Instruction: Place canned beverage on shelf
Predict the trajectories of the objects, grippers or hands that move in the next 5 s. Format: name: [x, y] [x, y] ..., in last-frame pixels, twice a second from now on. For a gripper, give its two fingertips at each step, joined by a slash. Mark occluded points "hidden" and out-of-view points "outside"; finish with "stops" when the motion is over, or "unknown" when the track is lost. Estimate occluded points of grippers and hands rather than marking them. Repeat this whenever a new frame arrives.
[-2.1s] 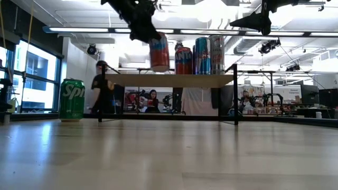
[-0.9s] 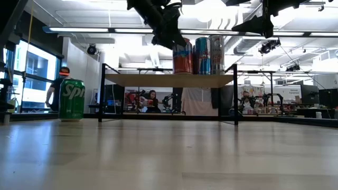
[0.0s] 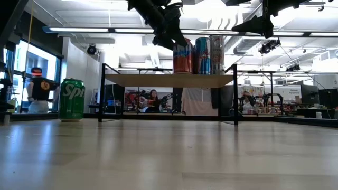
robot's left gripper: [179, 52]/[184, 46] [179, 51]/[185, 44] [170, 44]/[177, 36] [165, 28]/[170, 16] [164, 51]/[173, 40] [171, 58]/[173, 57] [177, 59]/[177, 59] [178, 59]/[178, 59] [179, 58]/[179, 58] [154, 22]/[154, 22] outside
robot's right gripper: [226, 7]/[231, 29] [226, 7]/[231, 29] [226, 7]/[231, 30] [227, 11]/[232, 33] [227, 12]/[233, 34] [228, 14]/[233, 35] [228, 14]/[233, 35] [228, 14]/[233, 35] [228, 14]/[233, 35] [228, 14]/[233, 35] outside/[228, 19]

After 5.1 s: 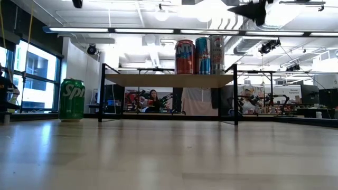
robot's right gripper: outside/[226, 11] outside outside outside outside outside/[225, 6] outside/[227, 15] [230, 1]/[231, 29] [230, 4]/[232, 31] stops

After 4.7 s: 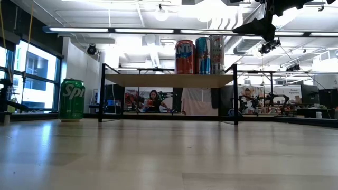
robot's right gripper: [230, 4]/[232, 31] [230, 7]/[232, 32] [230, 7]/[233, 33] [230, 7]/[233, 33] outside/[227, 20] outside outside outside outside outside outside

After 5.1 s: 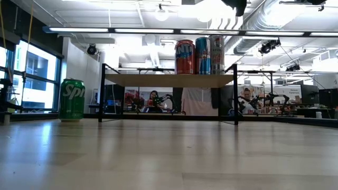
green Sprite can: hidden hidden hidden hidden hidden hidden hidden [148, 2] [138, 21] [135, 49] [135, 54]
robot's left gripper: outside outside outside outside outside outside outside outside [132, 17]/[140, 10] [130, 45]/[139, 39] [131, 51]/[139, 46]
robot's right gripper: outside outside outside outside outside/[210, 12] outside/[210, 11] outside/[210, 3] outside outside outside/[209, 3] outside/[209, 3]

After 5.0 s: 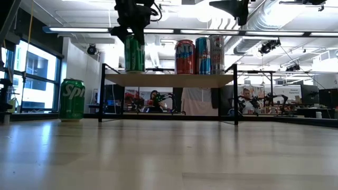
robot's left gripper: [131, 51]/[139, 46] [131, 51]/[139, 47] [134, 51]/[142, 47] [133, 51]/[140, 47] [138, 41]/[137, 35] [132, 47]/[126, 42] [136, 50]/[131, 45] [138, 50]/[133, 46] [139, 50]/[132, 45] stops
robot's right gripper: outside/[209, 3] outside/[209, 5] outside/[209, 5] outside/[209, 5] outside/[209, 9] stops

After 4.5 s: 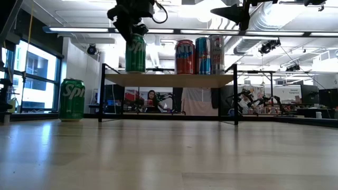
robot's left gripper: [141, 50]/[132, 46] [141, 50]/[132, 45] [140, 42]/[134, 36] [143, 34]/[143, 25] [133, 38]/[146, 31] [126, 40]/[143, 35] [129, 44]/[147, 39] [126, 47]/[145, 45] [129, 48]/[147, 45] [130, 48]/[143, 46] [132, 44]/[139, 42]

